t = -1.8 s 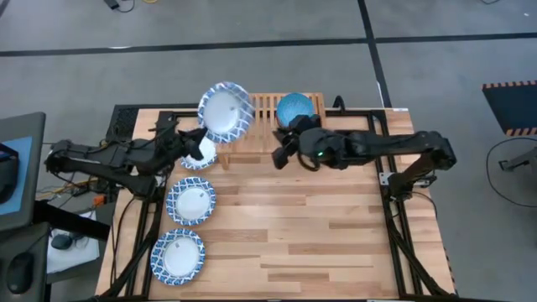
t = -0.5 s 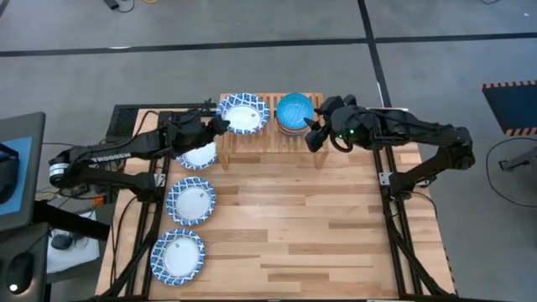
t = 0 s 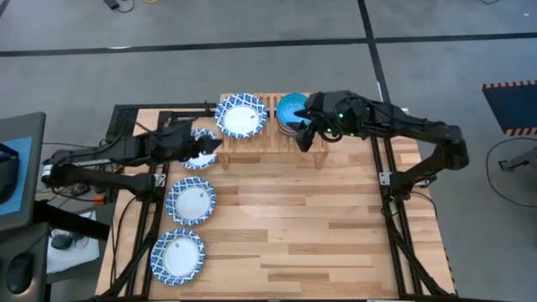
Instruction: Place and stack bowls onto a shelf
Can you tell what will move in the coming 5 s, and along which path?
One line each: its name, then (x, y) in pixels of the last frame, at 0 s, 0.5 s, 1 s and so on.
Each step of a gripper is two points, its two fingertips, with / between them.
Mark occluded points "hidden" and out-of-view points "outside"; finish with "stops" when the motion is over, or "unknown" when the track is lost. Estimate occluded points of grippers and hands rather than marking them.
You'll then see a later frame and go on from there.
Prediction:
blue-and-white patterned paper bowl: (190, 200) (190, 200) (190, 200) (190, 200) (190, 200) (188, 199) (186, 199) (185, 199) (186, 198) (203, 185) (228, 171)
robot's left gripper: (214, 141)/(223, 140) (207, 176)/(216, 182) (200, 202)/(208, 210) (194, 224)/(197, 235) (198, 223)/(200, 234) (200, 217)/(204, 227) (200, 214)/(205, 223) (200, 214)/(205, 223) (201, 212)/(206, 221) (198, 206)/(204, 215) (199, 180)/(202, 192)
robot's right gripper: (286, 122)/(294, 113) (271, 146)/(276, 136) (250, 184)/(257, 177) (234, 204)/(241, 199) (215, 199)/(223, 201) (208, 204)/(213, 205) (210, 200)/(214, 200) (204, 200)/(210, 202) (209, 198)/(209, 198) (215, 187)/(215, 187) (250, 174)/(250, 174)

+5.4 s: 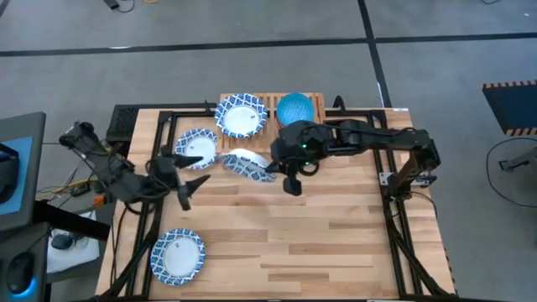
blue-and-white patterned paper bowl: (248, 165) (248, 177) (244, 156) (233, 106) (244, 113) stops
robot's left gripper: (204, 158)/(210, 175) (225, 161)/(229, 173) (222, 140)/(222, 140) (213, 104)/(213, 104) (218, 113)/(223, 112) (207, 111)/(215, 110) (208, 128)/(215, 131) (208, 180)/(212, 185) (182, 208)/(185, 214) (178, 211)/(181, 217) (178, 211)/(181, 217)
robot's right gripper: (267, 171)/(267, 171) (269, 180)/(269, 180) (271, 164)/(271, 156) (298, 124)/(303, 113) (301, 134)/(306, 123) (299, 133)/(304, 121) (288, 135)/(293, 124) (255, 172)/(259, 162) (219, 203)/(224, 196) (204, 237)/(210, 232) (198, 246)/(204, 242)

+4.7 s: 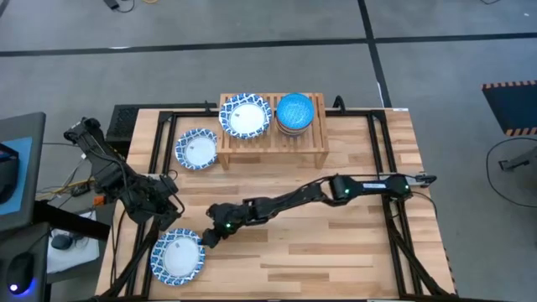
blue-and-white patterned paper bowl: (178, 257) (177, 257) (176, 258) (175, 258) (175, 258) (175, 261) (176, 264) (186, 257) (208, 184) (214, 113) (236, 106)
robot's left gripper: (178, 211)/(181, 217) (178, 211)/(181, 217) (172, 228)/(173, 235) (173, 225)/(173, 232) (176, 232)/(176, 232) (180, 230)/(181, 237) (177, 235)/(176, 247) (182, 240)/(182, 240) (196, 165)/(196, 165) (190, 112)/(190, 112) (221, 107)/(221, 107)
robot's right gripper: (199, 245)/(205, 241) (198, 246)/(205, 242) (201, 242)/(205, 239) (199, 245)/(202, 240) (207, 248)/(211, 243) (207, 248)/(211, 243) (209, 253)/(212, 248) (217, 239)/(219, 234) (258, 171)/(261, 166) (269, 151)/(272, 146) (284, 149)/(287, 144)

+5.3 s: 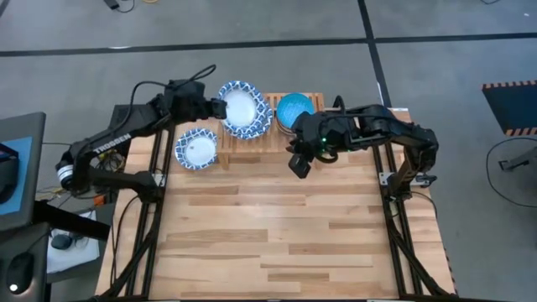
blue-and-white patterned paper bowl: (240, 107) (241, 108) (243, 109) (244, 110) (244, 110) (245, 111) (249, 117) stops
robot's left gripper: (221, 102)/(226, 102) (207, 100)/(218, 103) (219, 112)/(229, 116) (199, 92)/(212, 95) (219, 106)/(230, 109) (200, 88)/(213, 91) (214, 102)/(226, 105) (192, 116)/(202, 125) (194, 158)/(200, 163) (197, 165)/(202, 172) (195, 168)/(201, 177)

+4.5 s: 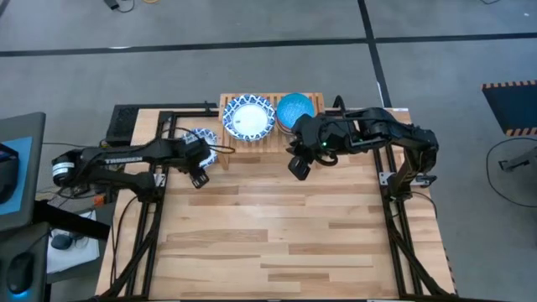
blue-and-white patterned paper bowl: (199, 148) (198, 152) (192, 161) (200, 168) (220, 180) (231, 185) (230, 193) (234, 167) (238, 142) (240, 115) (238, 111)
robot's left gripper: (197, 165)/(202, 172) (195, 168)/(201, 177) (192, 179)/(192, 179) (199, 180)/(199, 180) (205, 195)/(205, 195) (216, 199)/(216, 199) (211, 207)/(211, 207) (218, 207)/(218, 207) (221, 180)/(220, 185) (191, 160)/(197, 175) (190, 163)/(197, 178)
robot's right gripper: (289, 149)/(293, 144) (291, 155)/(294, 150) (291, 155)/(294, 149) (289, 143)/(293, 138) (273, 158)/(275, 150) (257, 183)/(255, 175) (263, 185)/(262, 178) (260, 190)/(258, 183) (260, 178)/(260, 178) (261, 122)/(261, 122) (256, 119)/(256, 118)

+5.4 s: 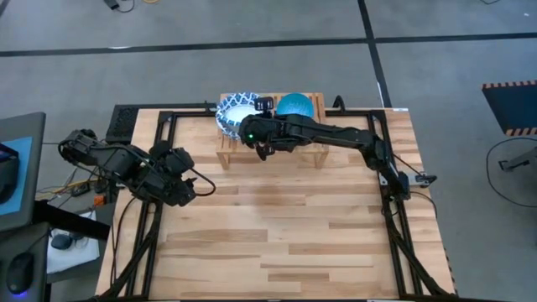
robot's left gripper: (189, 164)/(197, 178) (190, 162)/(198, 176) (212, 154)/(222, 168) (251, 179)/(252, 184) (226, 164)/(226, 165) (214, 174)/(214, 174) (204, 173)/(204, 173) (202, 177)/(202, 177) (207, 181)/(207, 181) (208, 184)/(208, 184) (211, 185)/(211, 185)
robot's right gripper: (259, 122)/(258, 119) (253, 138)/(254, 124) (263, 137)/(264, 126) (283, 155)/(283, 155) (334, 152)/(334, 152) (332, 162)/(332, 161) (346, 168)/(346, 168) (342, 175)/(342, 175) (338, 178)/(338, 178) stops

